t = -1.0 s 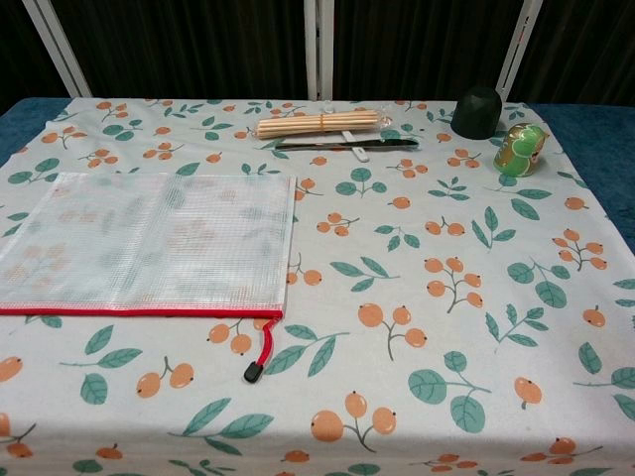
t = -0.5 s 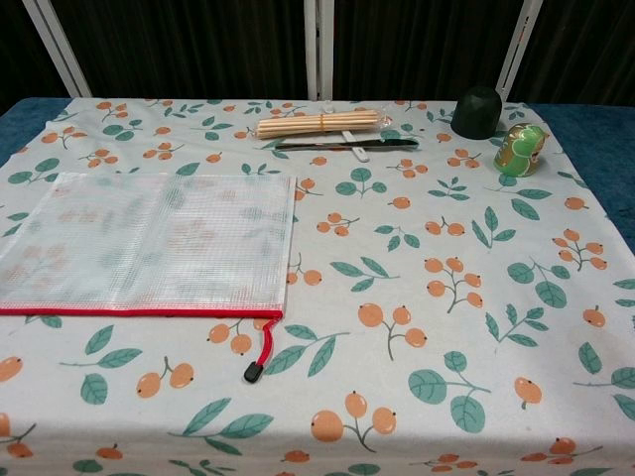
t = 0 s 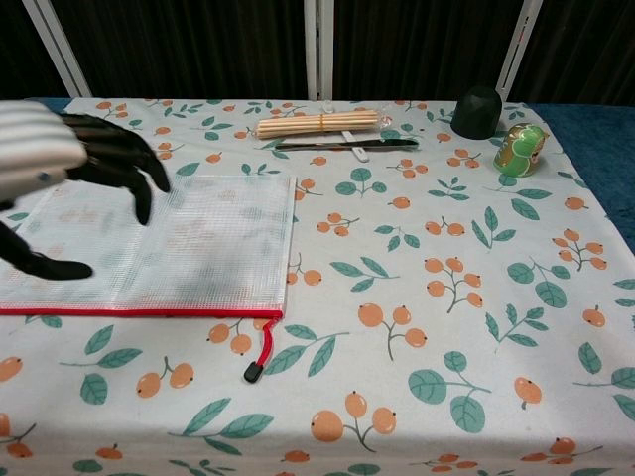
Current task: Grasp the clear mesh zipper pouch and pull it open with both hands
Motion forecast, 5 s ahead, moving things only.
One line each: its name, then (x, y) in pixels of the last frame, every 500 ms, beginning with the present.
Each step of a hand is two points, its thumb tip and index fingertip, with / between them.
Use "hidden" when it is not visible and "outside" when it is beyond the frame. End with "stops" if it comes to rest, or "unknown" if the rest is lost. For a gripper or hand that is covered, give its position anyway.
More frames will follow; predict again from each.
clear mesh pouch with red zipper: (152, 241) (152, 241) (152, 241) (152, 241) (152, 239) (137, 222) (129, 211) (128, 207) (127, 205) (126, 200) (153, 175)
left robot hand: (90, 271)/(143, 221) (197, 328)/(242, 295) (238, 354)/(278, 323) (264, 348)/(279, 331) (272, 321)/(275, 310) (238, 185)/(227, 178) (199, 99)/(181, 95) (176, 80)/(156, 76) (177, 75)/(157, 70) (166, 71)/(148, 65) (137, 101)/(117, 94)
right robot hand: outside outside outside outside outside (540, 125)/(561, 0) (384, 127)/(350, 21) (234, 138)/(174, 67) (197, 146)/(171, 87) (173, 123)/(163, 84) (181, 58)/(173, 39)

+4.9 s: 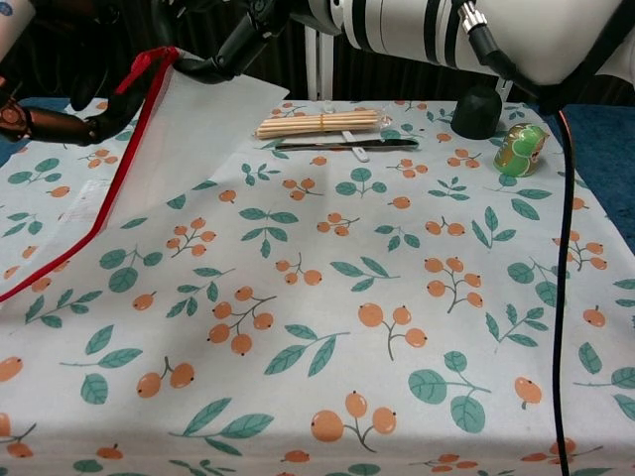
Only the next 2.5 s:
clear mesh pouch with red zipper: (148, 178) (173, 159) (203, 138) (270, 117) (270, 118) (252, 229)
left robot hand: (138, 92)/(117, 87) (132, 135)/(115, 123) (106, 183)/(92, 174) (60, 219)/(49, 210) (42, 226)/(30, 218) (8, 243)/(28, 140)
right robot hand: (177, 64)/(169, 45) (199, 34)/(189, 16) (245, 7)/(238, 0) (325, 0)/(313, 0) (332, 0)/(319, 0) (372, 149)/(363, 137)

